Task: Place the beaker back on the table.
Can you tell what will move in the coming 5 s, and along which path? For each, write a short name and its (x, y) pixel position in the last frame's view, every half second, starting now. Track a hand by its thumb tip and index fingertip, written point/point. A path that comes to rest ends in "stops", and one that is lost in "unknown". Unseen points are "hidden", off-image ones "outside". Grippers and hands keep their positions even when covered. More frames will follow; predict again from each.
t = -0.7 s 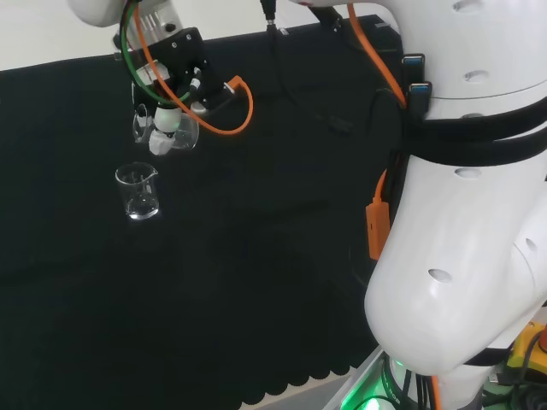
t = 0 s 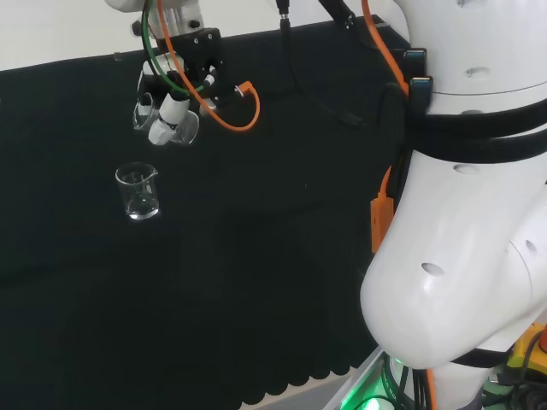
clear glass beaker: (166, 120) (170, 121) (175, 121) (178, 125) (178, 132) (181, 138) (184, 140) (188, 142) (191, 145) (193, 146) (196, 147)
robot hand: (156, 139)/(142, 108) (161, 137)/(148, 108) (166, 136)/(153, 107) (170, 137)/(157, 110) (171, 142)/(159, 115) (174, 147)/(164, 120) (176, 149)/(168, 122) (179, 151)/(172, 125) (182, 153)/(175, 127) (184, 155)/(178, 129) (187, 155)/(181, 129)

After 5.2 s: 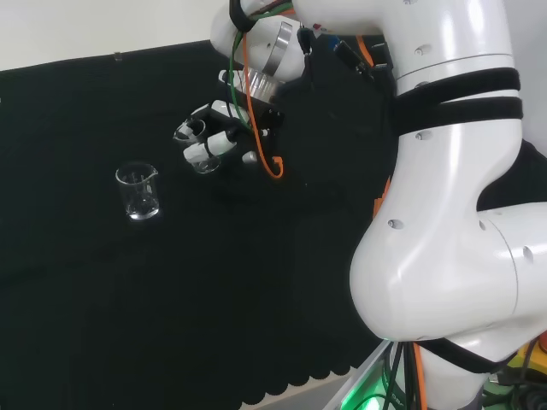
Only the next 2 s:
robot hand: (188, 155)/(183, 129) (190, 155)/(185, 129) (191, 157)/(183, 122) (193, 155)/(185, 113) (199, 145)/(191, 102)

